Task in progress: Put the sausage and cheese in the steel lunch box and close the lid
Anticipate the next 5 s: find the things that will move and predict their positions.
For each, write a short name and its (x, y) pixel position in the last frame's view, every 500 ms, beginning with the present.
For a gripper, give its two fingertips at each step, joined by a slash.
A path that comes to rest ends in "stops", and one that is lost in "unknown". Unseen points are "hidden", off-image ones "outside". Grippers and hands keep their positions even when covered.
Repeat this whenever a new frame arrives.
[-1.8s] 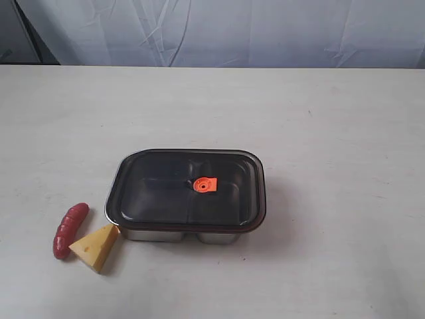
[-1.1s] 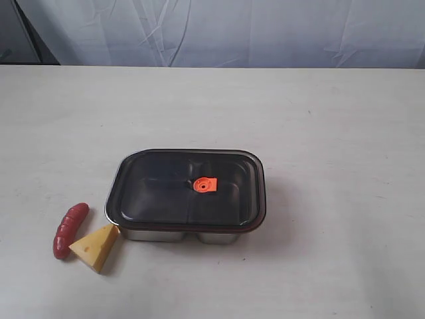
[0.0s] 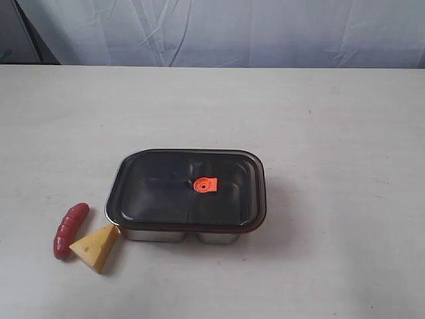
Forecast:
dark transparent lid with orange seal and valve: (187, 189) (187, 189) (187, 189) (187, 189) (187, 189) (187, 189) (187, 189) (187, 189) (187, 189) (187, 186) (204, 152)
robot's right gripper: outside outside (315, 154)/(315, 154) (303, 169)/(303, 169) (285, 184)/(296, 195) (273, 182)/(282, 196) (255, 198)/(264, 211) (249, 198)/(258, 210) (250, 191)/(257, 202) (253, 193)/(255, 196) (255, 156)/(257, 158)

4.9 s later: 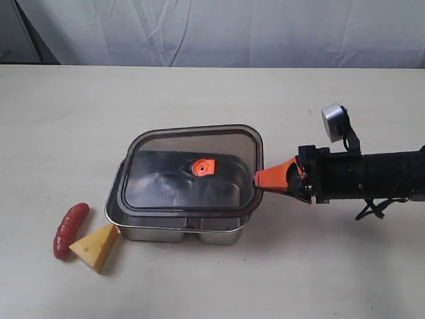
dark transparent lid with orange seal and valve: (193, 171) (252, 79) (296, 52) (320, 118) (326, 166) (307, 201) (300, 205) stops
robot's right gripper: (254, 177)/(255, 180) (288, 44)/(292, 45) (349, 46)/(352, 40) (366, 95)/(366, 89) (361, 141)/(360, 135) (345, 233)/(345, 231) (327, 252)/(326, 245) (335, 278)/(333, 239) (287, 214)/(287, 213) (186, 161)/(215, 141) (194, 93)/(196, 92)

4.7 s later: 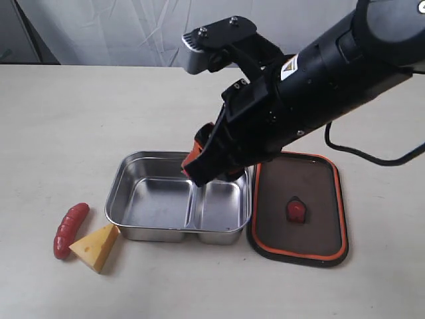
red sausage: (70, 230) (70, 230) (70, 230) (70, 230) (70, 230) (70, 230) (70, 230) (70, 230) (70, 230) (69, 230) (79, 219)
robot's left gripper: outside outside outside outside outside (29, 191)/(62, 190) (41, 207)/(72, 208) (50, 223)/(81, 228) (56, 221)/(86, 226) (61, 233)/(90, 238) (60, 232)/(81, 235)
robot's right gripper: (185, 168)/(211, 148) (203, 121)/(206, 118) (212, 113)/(215, 111) (218, 128)/(222, 126) (281, 136)/(285, 134) (325, 136)/(329, 134) (342, 133)/(347, 131) stops

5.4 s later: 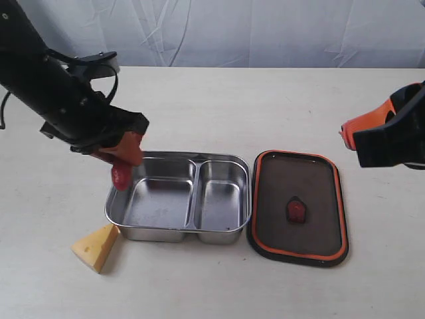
red sausage: (124, 165) (142, 168) (146, 186) (148, 194) stops
yellow cheese wedge: (96, 247) (96, 247) (96, 247) (96, 247) (96, 247) (96, 247) (96, 247) (96, 247) (87, 260) (78, 251) (119, 197)
robot's left gripper: (124, 163)/(143, 163) (145, 162)/(163, 166) (140, 174)/(166, 180) (106, 185)/(131, 199) (69, 208)/(97, 230) (73, 220)/(101, 241) (78, 227)/(104, 251) (85, 240)/(109, 266) (85, 256)/(107, 279) (58, 268)/(83, 291) (100, 192)/(129, 208)
robot's right gripper: (344, 135)/(349, 134) (343, 136)/(347, 134) (342, 137)/(346, 135) (342, 137)/(346, 135) (346, 139)/(350, 138) (366, 135)/(370, 134) (367, 135)/(372, 134) (365, 137)/(370, 135) stops

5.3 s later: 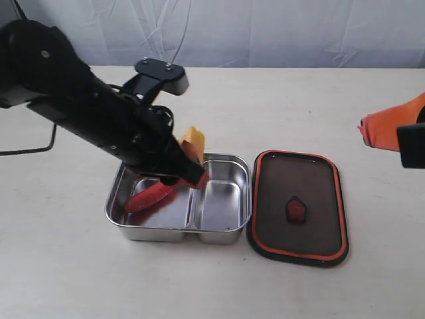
dark transparent lid with orange seal and valve: (298, 207) (298, 207) (298, 207) (298, 207) (298, 207) (298, 207) (298, 207) (299, 208) (302, 209) (305, 207) (314, 185)
yellow cheese wedge: (188, 150) (209, 169) (222, 213) stops
robot's left gripper: (182, 170)/(209, 186) (200, 184)/(227, 199) (201, 189)/(227, 206) (154, 135)/(154, 136) (69, 104)/(69, 104) (18, 99)/(18, 100) (17, 100)/(18, 101) (17, 100)/(18, 100) (18, 96)/(18, 96) (18, 93)/(19, 93) (46, 99)/(46, 99)
robot's right gripper: (361, 131)/(366, 130) (362, 133)/(367, 132) (362, 134)/(366, 133) outside (394, 171)/(394, 171) (353, 213)/(374, 213) (326, 214)/(353, 215) (337, 223)/(364, 222) (335, 225)/(361, 224) (344, 225)/(353, 224) (353, 196)/(362, 196)

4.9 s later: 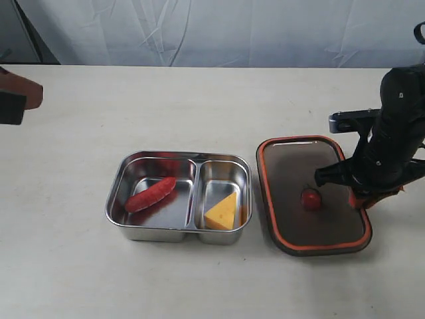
dark transparent lid with orange seal and valve: (313, 195) (317, 145) (295, 104) (270, 87) (252, 82) (242, 79) (208, 88) (201, 88) (177, 88) (151, 82) (149, 76)
robot's left gripper: (40, 96)/(40, 96) (63, 91)/(74, 93) (96, 65)/(118, 61) (135, 76)/(168, 61) (153, 71)/(185, 55) (170, 76)/(202, 61) (179, 81)/(205, 69) (181, 83)/(189, 81) (155, 87)/(163, 89) (123, 80)/(130, 87) (130, 68)/(135, 81)
robot's right gripper: (353, 206)/(362, 205) (360, 161)/(369, 161) (337, 121)/(346, 122) (315, 117)/(323, 117) (295, 114)/(303, 115) (284, 113)/(292, 115) (256, 119)/(264, 120) (255, 117)/(263, 119) (259, 75)/(285, 81) (279, 69)/(308, 73) (297, 55)/(327, 59)

